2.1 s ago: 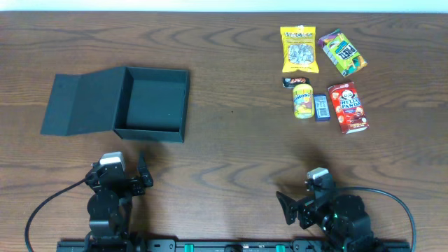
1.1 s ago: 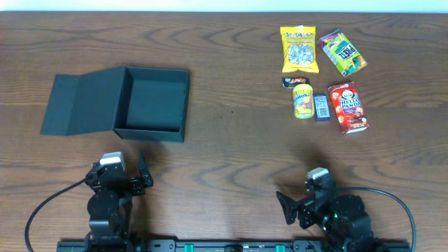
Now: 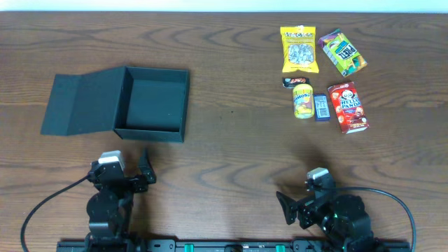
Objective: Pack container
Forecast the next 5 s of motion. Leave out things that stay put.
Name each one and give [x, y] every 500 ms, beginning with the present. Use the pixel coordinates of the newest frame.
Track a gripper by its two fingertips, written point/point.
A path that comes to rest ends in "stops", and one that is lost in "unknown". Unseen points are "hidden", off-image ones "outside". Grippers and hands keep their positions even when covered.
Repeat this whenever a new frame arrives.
dark green box with hinged lid: [118, 104] [118, 104] [118, 104] [118, 104] [118, 104] [120, 101] [155, 92] [206, 85] [216, 87] [226, 90] [226, 90]
left gripper: [94, 162]/[146, 150] [96, 147]/[148, 137] [117, 93]/[156, 92] [166, 89]/[192, 88] [175, 101]/[196, 101] [184, 106]/[193, 107] [199, 119]/[208, 123] [220, 134]/[228, 143] [217, 127]/[228, 138] [214, 120]/[228, 133] [192, 99]/[208, 105]

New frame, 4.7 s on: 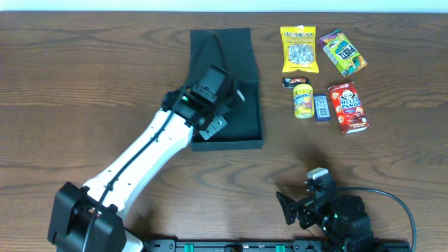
dark green box with hinged lid: [226, 90] [226, 90] [226, 90] [225, 88] [224, 86] [216, 74] stops
left gripper: [211, 110]/[224, 122] [179, 92]/[198, 94] [188, 102]/[202, 102] [189, 96]/[201, 96] [191, 90]/[199, 90] [186, 82]/[195, 82] [187, 82]/[195, 82] [184, 83]/[198, 83] [174, 84]/[197, 84] [152, 98]/[180, 98] [127, 140]/[161, 140]

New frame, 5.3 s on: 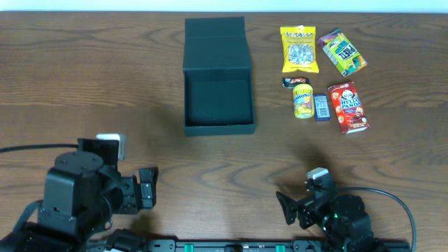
yellow Hacks candy bag: [300, 50] [300, 50] [300, 50] [300, 50] [300, 50] [300, 50] [300, 50] [300, 50] [300, 49] [301, 47] [295, 39]
left gripper: [114, 168]/[153, 168] [118, 170]/[157, 172] [130, 171]/[167, 179] [138, 172]/[174, 186] stops
right gripper: [277, 193]/[307, 183] [278, 190]/[308, 181] [279, 179]/[311, 173] [284, 162]/[310, 166] [289, 138]/[322, 134] [291, 105]/[322, 101] [294, 73]/[321, 68] [295, 48]/[320, 43] [297, 52]/[317, 46] [303, 53]/[312, 48] [298, 44]/[307, 39]

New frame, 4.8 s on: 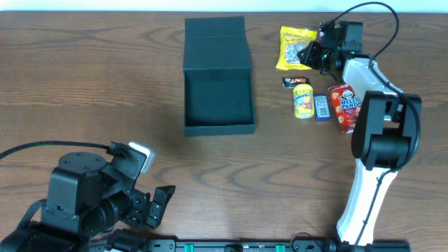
yellow Hacks candy bag: [296, 49] [294, 23] [221, 68] [208, 89] [207, 99] [208, 103] stops
right gripper: [299, 54]/[308, 48] [297, 29]/[307, 24] [225, 70]/[234, 64] [211, 87]/[218, 83] [203, 94]/[219, 88] [196, 94]/[218, 88] [230, 70]/[255, 65] [296, 46]/[320, 43] [337, 45]/[360, 43] [343, 30]/[366, 27] [336, 40]/[359, 32]

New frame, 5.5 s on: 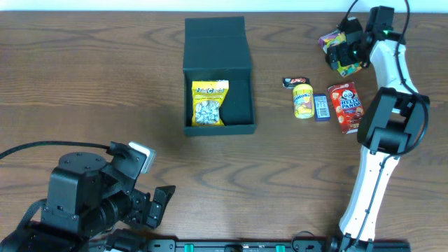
green Pretz box: [342, 52] [337, 52] [326, 40] [272, 33] [229, 72] [233, 92] [235, 94] [237, 102] stops
right gripper: [328, 56]/[350, 45] [327, 54]/[347, 46] [318, 43]/[337, 36] [265, 35]/[284, 27] [216, 69]/[239, 64] [218, 92]/[242, 89] [219, 93]/[243, 90] [217, 97]/[245, 94] [216, 93]/[244, 91] [215, 97]/[242, 94] [241, 78]/[268, 75]

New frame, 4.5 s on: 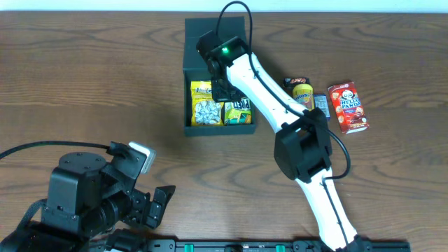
red Hello Panda box: [348, 107] [348, 107] [348, 107] [348, 107] [348, 107] [348, 107] [348, 107] [348, 107] [348, 108] [350, 91] [315, 63]
right gripper: [215, 97]/[242, 94] [241, 78]/[268, 75] [267, 58]/[294, 55] [293, 47]/[320, 44] [319, 69]/[344, 66] [345, 92]/[368, 88] [341, 94]/[367, 90] [333, 103]/[361, 98] [333, 105]/[358, 102] [337, 88]/[360, 85] [303, 61]/[326, 57]

